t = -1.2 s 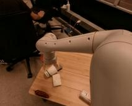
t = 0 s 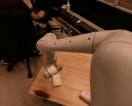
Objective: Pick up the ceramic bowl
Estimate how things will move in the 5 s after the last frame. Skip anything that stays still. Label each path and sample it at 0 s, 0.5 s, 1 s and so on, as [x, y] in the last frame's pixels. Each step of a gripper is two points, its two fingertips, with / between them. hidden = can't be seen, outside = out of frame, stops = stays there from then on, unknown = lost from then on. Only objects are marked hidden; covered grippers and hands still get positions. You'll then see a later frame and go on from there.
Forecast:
red ceramic bowl: [47, 58] [47, 58] [47, 58] [47, 58] [47, 58] [47, 58] [47, 58] [47, 58] [47, 60] [49, 59] [56, 55]
robot's right gripper: [46, 69]/[59, 68] [46, 69]/[59, 68] [46, 69]/[59, 67] [47, 55]/[59, 54] [45, 50]/[56, 49] [46, 54]/[56, 51] [50, 58]/[60, 56] [52, 59]/[57, 58] [53, 60]/[54, 60] [55, 60]/[55, 60] [63, 54]/[64, 54]

